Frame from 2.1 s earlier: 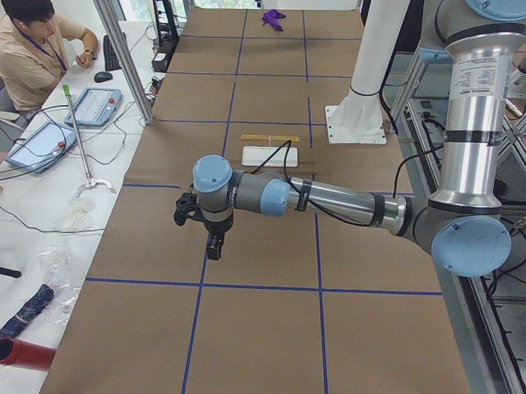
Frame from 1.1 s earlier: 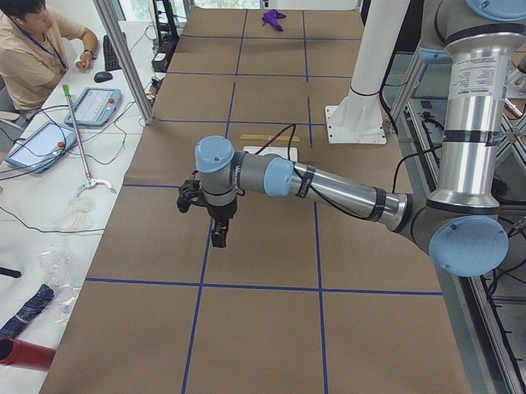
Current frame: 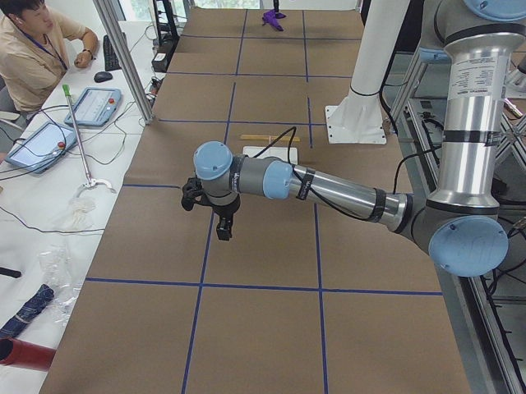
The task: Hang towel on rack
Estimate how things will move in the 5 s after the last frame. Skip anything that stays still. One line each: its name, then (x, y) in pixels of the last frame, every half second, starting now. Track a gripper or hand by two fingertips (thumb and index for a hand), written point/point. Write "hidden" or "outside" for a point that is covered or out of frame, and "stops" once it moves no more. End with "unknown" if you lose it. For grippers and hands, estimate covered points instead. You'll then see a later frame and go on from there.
purple towel: (273, 19) (273, 19) (273, 19) (273, 19) (273, 19) (273, 18) (269, 21) (249, 33) (236, 44) (241, 54) (245, 63)
hand on the left: outside outside (59, 68)/(64, 74) (74, 63)/(79, 68) (85, 59)/(91, 62) (85, 60)/(91, 62) (77, 55)/(81, 57) (45, 34)/(43, 33) (24, 21)/(16, 17) stops
robot's left gripper: (228, 236)/(234, 209) (230, 233)/(236, 206) (230, 230)/(236, 203) (228, 228)/(234, 201) (227, 225)/(234, 199) (227, 224)/(233, 197) (226, 224)/(233, 197) (214, 212)/(222, 186) (211, 167)/(213, 141) (225, 125)/(219, 102) (242, 101)/(231, 82)
robot's right gripper: (280, 19)/(280, 12) (280, 23)/(282, 17) (280, 26)/(283, 21) (282, 30)/(285, 24) (283, 29)/(284, 27) (282, 27)/(282, 27) (277, 14)/(277, 14) outside (248, 14)/(248, 14) (251, 32)/(251, 32) (251, 41)/(251, 41)

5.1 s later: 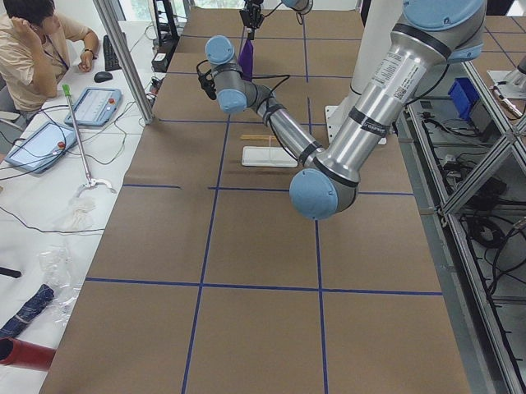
purple towel: (246, 65) (248, 75) (251, 86) (254, 97) (255, 96) (256, 96) (257, 96) (258, 100) (260, 104) hidden hidden
hand on the left: (25, 23)/(15, 18) (39, 30)/(35, 30) (54, 37)/(55, 42) (68, 43)/(74, 54) (68, 43)/(74, 55) (68, 43)/(74, 55) (67, 43)/(74, 55) (56, 37)/(60, 42) (29, 21)/(28, 14) (34, 22)/(35, 17) (38, 24)/(41, 19)
robot's left gripper: (244, 99)/(232, 80) (249, 87)/(236, 69) (256, 81)/(243, 64) (260, 79)/(248, 62) (259, 74)/(253, 67) (257, 70)/(256, 70) (257, 70)/(256, 69) (257, 70)/(257, 70) (261, 78)/(260, 77) (272, 94)/(272, 93) (275, 120)/(275, 119)
robot's right gripper: (250, 43)/(250, 43) (252, 53)/(252, 53) (256, 58)/(256, 58) (257, 60)/(257, 60) (257, 60)/(258, 60) (259, 59)/(259, 59) (261, 58)/(263, 59) (265, 49)/(270, 53) (273, 40)/(277, 44) (263, 32)/(269, 36) (260, 32)/(267, 36)

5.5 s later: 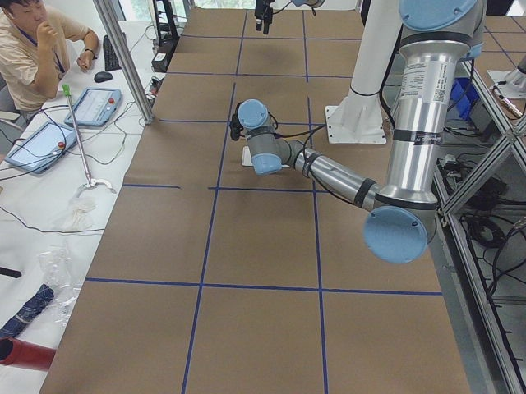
hand on the left: (43, 25)/(47, 21) (59, 39)/(65, 38) (76, 54)/(82, 55) (83, 62)/(90, 64) (83, 63)/(88, 65) (82, 62)/(88, 64) (81, 61)/(87, 64) (81, 61)/(86, 63) (80, 60)/(85, 63) (61, 53)/(67, 54) (62, 80)/(69, 80)
robot's left gripper: (269, 140)/(269, 139) (264, 159)/(265, 141) (254, 173)/(256, 151) (234, 212)/(243, 189) (220, 261)/(234, 237) (231, 276)/(239, 247) (239, 270)/(245, 241) (239, 269)/(245, 240) (240, 271)/(246, 242) (237, 267)/(244, 239) (236, 260)/(244, 232)
robot's right gripper: (259, 32)/(266, 36) (257, 30)/(264, 33) (250, 25)/(256, 26) (248, 24)/(253, 21) (255, 11)/(255, 4) (263, 3)/outside (268, 5)/outside (269, 7)/(268, 1) (267, 7)/(266, 1) (263, 7)/(262, 1) (263, 10)/(262, 5)

